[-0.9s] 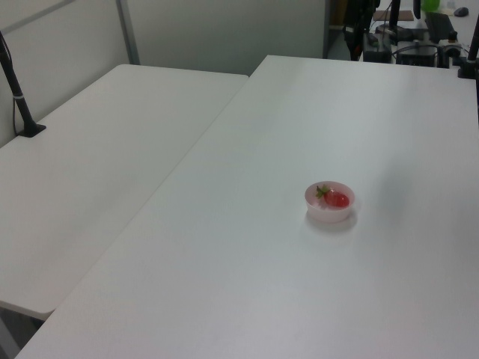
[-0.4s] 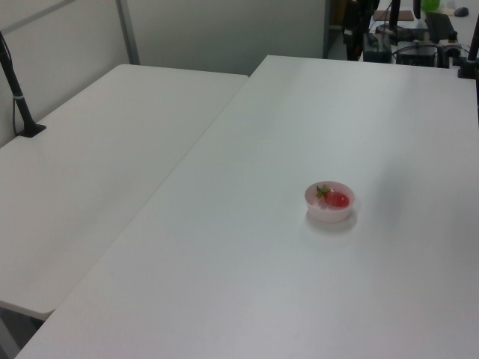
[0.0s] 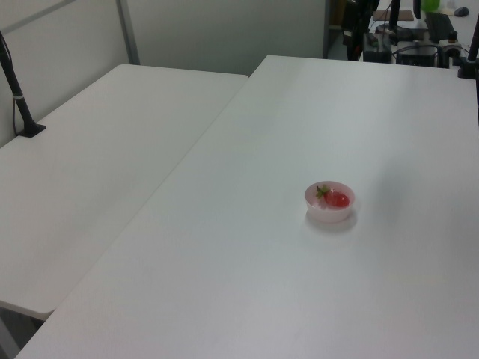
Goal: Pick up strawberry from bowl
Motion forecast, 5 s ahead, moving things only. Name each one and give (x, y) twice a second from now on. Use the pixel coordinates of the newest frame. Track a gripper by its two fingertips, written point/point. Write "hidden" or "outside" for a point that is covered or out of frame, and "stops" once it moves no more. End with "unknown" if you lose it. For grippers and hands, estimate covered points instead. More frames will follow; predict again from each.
pink bowl: (329, 201) (329, 201) (329, 201) (329, 201) (329, 201) (329, 201) (329, 201) (329, 201) (329, 202) (333, 197) (336, 194)
gripper: (362, 31)/(348, 44) (363, 32)/(348, 45) (371, 54)/(367, 70) (370, 111)/(367, 132) (356, 141)/(353, 167) (333, 156)/(322, 181) (329, 169)/(318, 193) (331, 179)/(321, 202) (333, 184)/(324, 207) (334, 189)/(325, 211) (331, 197)/(328, 207)

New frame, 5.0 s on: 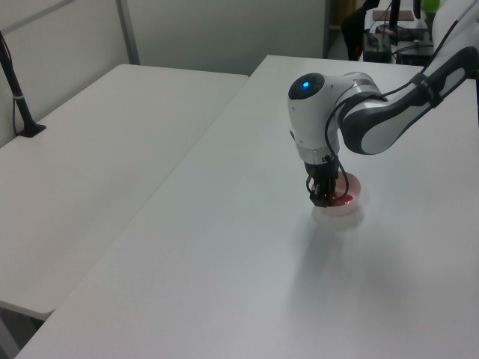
red strawberry: (337, 199) (331, 175) (334, 143) (344, 124) (336, 122) (315, 132) (305, 141) (308, 140) stops
gripper: (331, 197)/(327, 206) (323, 176)/(318, 184) (325, 142)/(321, 150) (339, 124)/(335, 131) (329, 123)/(325, 129) (311, 130)/(305, 136) (314, 121)/(300, 137) (325, 91)/(308, 106) (362, 50)/(342, 64) (366, 47)/(347, 60) (364, 45)/(349, 59)

